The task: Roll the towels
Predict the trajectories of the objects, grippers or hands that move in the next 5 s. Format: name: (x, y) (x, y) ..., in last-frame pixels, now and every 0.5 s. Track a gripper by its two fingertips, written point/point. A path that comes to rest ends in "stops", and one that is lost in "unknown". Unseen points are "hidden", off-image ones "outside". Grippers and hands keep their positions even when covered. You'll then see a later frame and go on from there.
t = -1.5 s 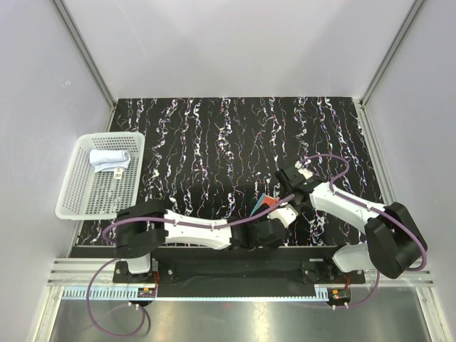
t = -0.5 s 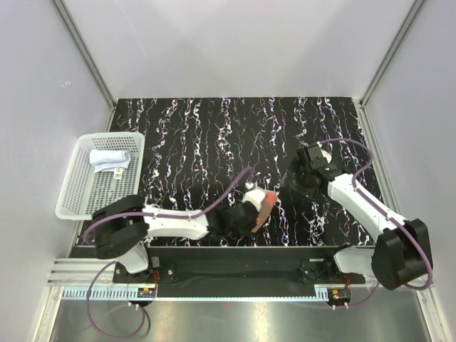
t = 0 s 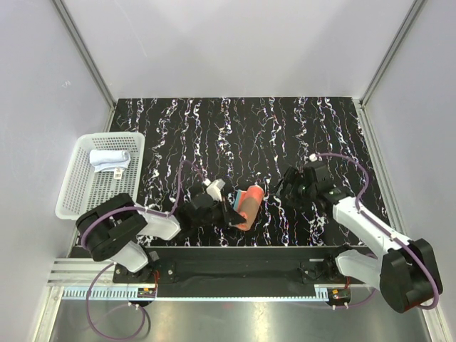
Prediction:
orange rolled towel: (248, 207) (245, 207) (242, 207) (242, 205) (246, 197) (252, 185) (248, 174) (239, 172) (201, 169) (139, 160) (121, 167)
robot's left gripper: (244, 220)/(245, 220) (240, 220)/(240, 220) (240, 222)/(240, 221) (239, 221)/(240, 220) (235, 213)/(243, 206) (234, 193)/(247, 188) (244, 182)/(252, 180) (249, 178)/(249, 179) (218, 180)/(221, 179) (141, 164)/(143, 160) (113, 172)/(114, 167)
robot's right gripper: (271, 193)/(287, 202) (259, 199)/(269, 207) (244, 205)/(253, 210) (241, 205)/(244, 207) (246, 192)/(249, 192) (252, 183)/(256, 183) (248, 172)/(250, 173) (242, 168)/(242, 169) (252, 155)/(263, 156) (254, 167)/(268, 169) (247, 168)/(261, 171)

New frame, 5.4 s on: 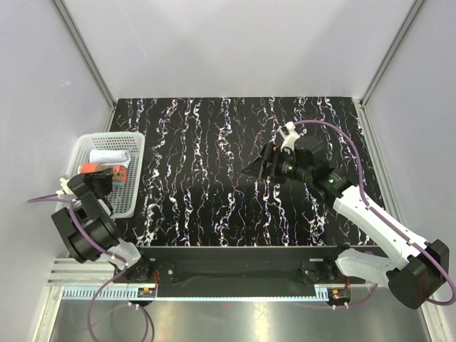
robot's left gripper: (110, 174)/(110, 169) (114, 172)/(113, 162) (114, 175)/(113, 156) (111, 189)/(112, 167) (107, 193)/(109, 170) (104, 187)/(110, 164) (115, 161)/(133, 147) (109, 179)/(132, 165) (116, 182)/(138, 170) (130, 167)/(154, 163) (132, 167)/(155, 163)
robot's right gripper: (242, 172)/(256, 174) (239, 173)/(253, 176) (239, 171)/(253, 173) (243, 170)/(257, 172) (246, 172)/(260, 173) (247, 174)/(261, 175) (245, 179)/(261, 177) (258, 184)/(276, 180) (259, 185)/(278, 180) (258, 181)/(277, 175) (293, 154)/(317, 155)

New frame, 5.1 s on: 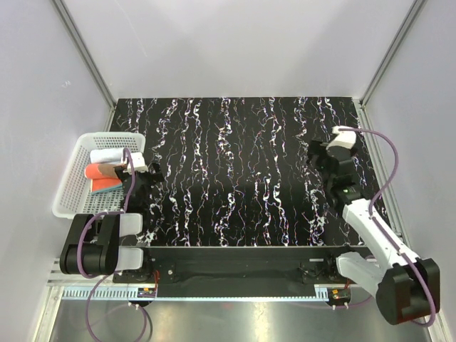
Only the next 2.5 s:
robot's right gripper: (310, 150)/(334, 155) (324, 165)/(346, 173) (315, 157)/(336, 160) stops

